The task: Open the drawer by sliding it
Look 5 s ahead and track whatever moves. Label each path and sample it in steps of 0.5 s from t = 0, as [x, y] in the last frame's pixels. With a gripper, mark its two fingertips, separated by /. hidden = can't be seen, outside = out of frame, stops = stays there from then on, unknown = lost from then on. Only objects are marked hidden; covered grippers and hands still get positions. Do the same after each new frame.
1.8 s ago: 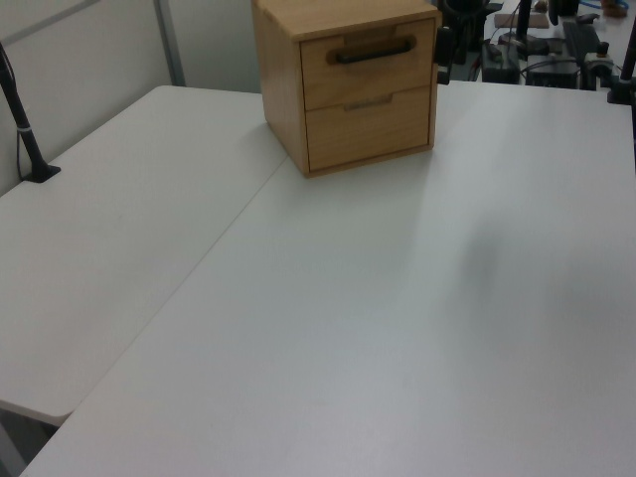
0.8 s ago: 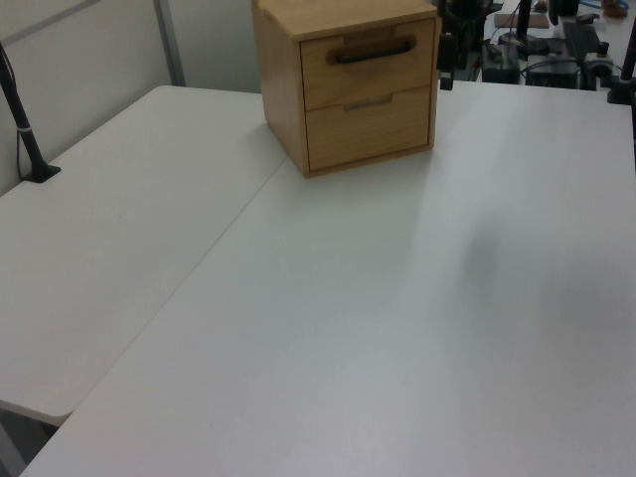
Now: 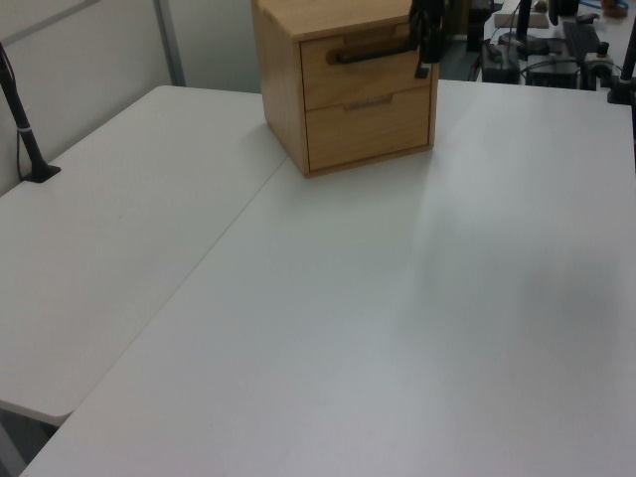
gripper: [411, 52]/[419, 77] [389, 40]/[403, 74] [372, 38]/[387, 72] [373, 33]/[383, 62] [378, 31]/[384, 55] [374, 43]/[379, 65] [373, 44]/[376, 58] [371, 48]/[374, 59] [374, 49]/[378, 61] stops

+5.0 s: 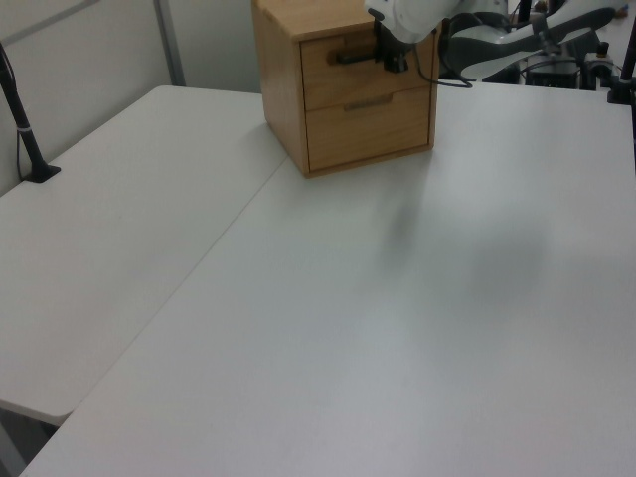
wooden drawer with black handle: [367, 65] [371, 69] [372, 70] [371, 69] [371, 69] [371, 69] [371, 69] [372, 70] [374, 75] [374, 82] [374, 86]
gripper: [377, 53]/[379, 61] [386, 56]/[389, 64] [387, 59]/[389, 63] [387, 60]/[394, 81] [388, 56]/[394, 77] [391, 47]/[396, 68] [390, 56]/[393, 68] [390, 59]/[391, 65] [396, 67]/[398, 74] [400, 79]/[401, 86] [396, 87]/[397, 97]

